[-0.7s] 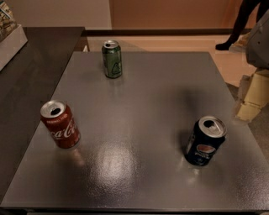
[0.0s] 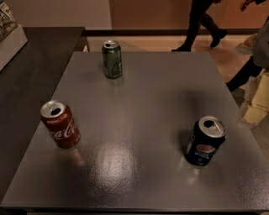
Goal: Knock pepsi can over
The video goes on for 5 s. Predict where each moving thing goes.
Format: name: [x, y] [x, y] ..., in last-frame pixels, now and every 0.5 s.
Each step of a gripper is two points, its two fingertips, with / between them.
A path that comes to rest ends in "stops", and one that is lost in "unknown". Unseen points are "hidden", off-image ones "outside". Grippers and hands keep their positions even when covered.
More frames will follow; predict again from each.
dark blue Pepsi can: [205, 141] [205, 141] [205, 141] [204, 140] [203, 138] [202, 136] [201, 133] [201, 127] [202, 117] [198, 114] [204, 115]
robot gripper: [244, 126]/[236, 50] [241, 139]/[233, 63] [239, 153]/[230, 76] [233, 161]/[224, 88] [219, 156]/[212, 99] [205, 151]/[201, 110] [199, 145]/[198, 114] [198, 138]/[199, 110] [198, 127]/[199, 101] [195, 125]/[196, 101] [202, 127]/[202, 103]

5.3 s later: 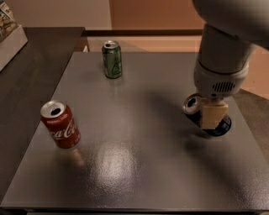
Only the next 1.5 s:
dark blue Pepsi can: [207, 115] [201, 120] [198, 120] [196, 120]
robot gripper: [207, 128]/[206, 105] [201, 132]/[200, 110] [197, 133]/[196, 111] [195, 133]/[194, 111]

